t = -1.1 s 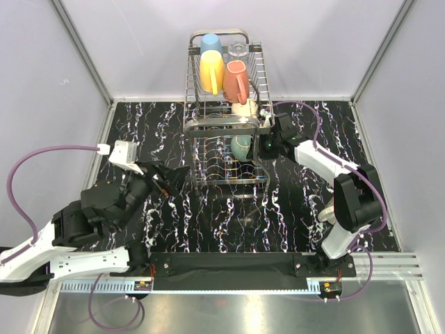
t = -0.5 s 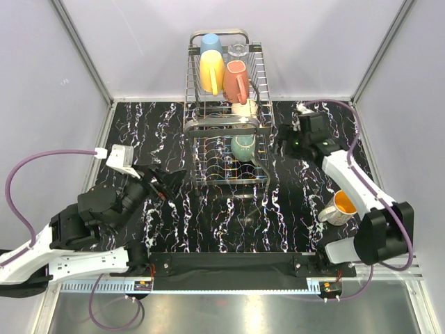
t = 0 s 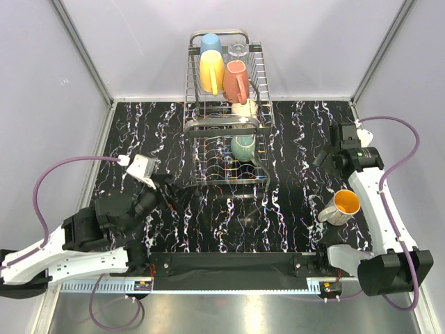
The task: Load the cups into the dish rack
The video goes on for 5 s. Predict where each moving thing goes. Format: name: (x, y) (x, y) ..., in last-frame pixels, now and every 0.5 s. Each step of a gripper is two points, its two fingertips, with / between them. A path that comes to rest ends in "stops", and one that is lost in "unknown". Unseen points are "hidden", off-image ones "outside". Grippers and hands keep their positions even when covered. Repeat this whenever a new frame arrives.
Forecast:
white floral mug with orange interior: (339, 208) (339, 208) (338, 208) (335, 182) (314, 119) (303, 102) (293, 114) (291, 106) (219, 106) (109, 109) (135, 127)
robot's left gripper: (173, 176)/(196, 186) (169, 176)/(190, 188) (169, 177)/(191, 189) (182, 175)/(204, 186) (221, 157)/(239, 173) (252, 139)/(268, 149) (274, 128)/(284, 137) (289, 130)/(291, 131) (210, 125)/(215, 125) (114, 126)/(120, 124) (141, 143)/(145, 141)
robot's right gripper: (322, 166)/(342, 178) (333, 184)/(349, 199) (331, 196)/(338, 203) (331, 181)/(332, 183) (317, 113)/(318, 114) (311, 98)/(311, 97) (303, 116)/(302, 114) (298, 106)/(297, 105) (294, 112)/(306, 106) (291, 120)/(312, 114) (285, 126)/(306, 122)

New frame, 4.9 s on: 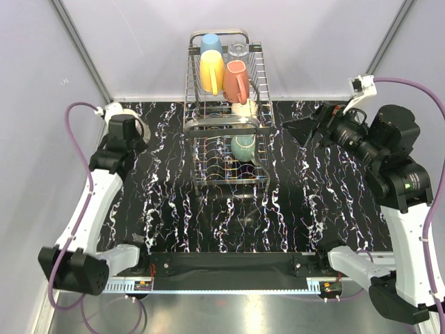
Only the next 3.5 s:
white floral mug with orange interior: (131, 127) (162, 126) (194, 136) (209, 143) stops
robot's left gripper: (135, 142)/(140, 140) (169, 140)/(172, 138) (195, 145)/(199, 145) (205, 151)/(208, 152) (199, 150)/(203, 151) (195, 146)/(209, 148) (184, 144)/(199, 142) (170, 156)/(188, 150)
robot's right gripper: (285, 124)/(306, 121) (290, 140)/(311, 136) (289, 147)/(310, 143) (291, 149)/(311, 146) (290, 152)/(311, 149) (290, 154)/(311, 151) (289, 158)/(309, 155) (289, 164)/(311, 168)

